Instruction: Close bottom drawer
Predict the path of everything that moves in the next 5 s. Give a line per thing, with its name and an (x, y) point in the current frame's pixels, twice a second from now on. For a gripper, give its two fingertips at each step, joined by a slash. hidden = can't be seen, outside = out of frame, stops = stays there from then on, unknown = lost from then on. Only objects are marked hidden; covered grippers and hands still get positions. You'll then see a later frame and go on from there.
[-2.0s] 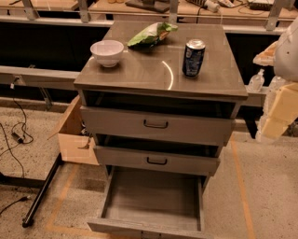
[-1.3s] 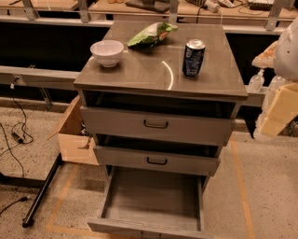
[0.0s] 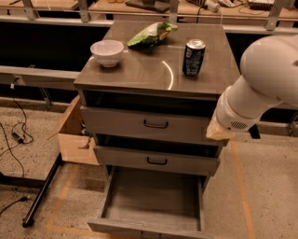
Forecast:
white robot gripper with yellow fingers: (210, 127)/(221, 138) (208, 135)/(219, 146) (207, 143)/(217, 153) (205, 159)/(213, 168) (203, 190)/(209, 197) (190, 196)/(195, 203) (191, 197)/(196, 204) (190, 204)/(194, 211) (187, 211)/(192, 217) (186, 216)/(190, 223) (183, 220)/(188, 227)

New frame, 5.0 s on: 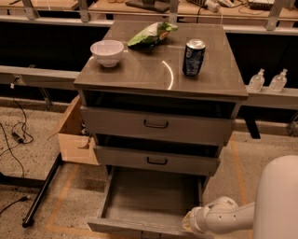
gray drawer with black handle: (152, 204) (152, 204) (152, 204) (152, 204) (152, 204) (152, 204) (152, 204) (152, 204) (152, 204) (152, 201) (153, 197)
white robot gripper with yellow fingers: (183, 220)/(188, 227) (185, 223)/(189, 230) (186, 225)/(189, 232) (185, 228)/(189, 234) (183, 232)/(187, 237) (185, 233)/(188, 237) (186, 235)/(189, 237) (187, 236)/(191, 237) (186, 236)/(190, 237) (182, 233)/(186, 235) (179, 227)/(183, 229)

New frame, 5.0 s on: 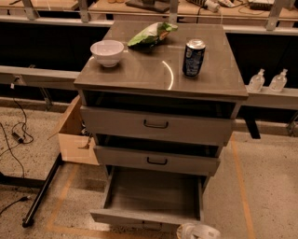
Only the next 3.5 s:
gray drawer with black handle: (153, 197) (153, 191) (154, 185) (155, 181) (155, 177) (155, 175) (156, 172) (156, 171)
white robot gripper with yellow fingers: (179, 227)/(183, 229) (179, 219)/(182, 220) (179, 210)/(183, 211) (180, 202)/(185, 203) (181, 197)/(185, 197) (181, 193)/(185, 193) (181, 189)/(185, 189) (180, 187)/(185, 187)

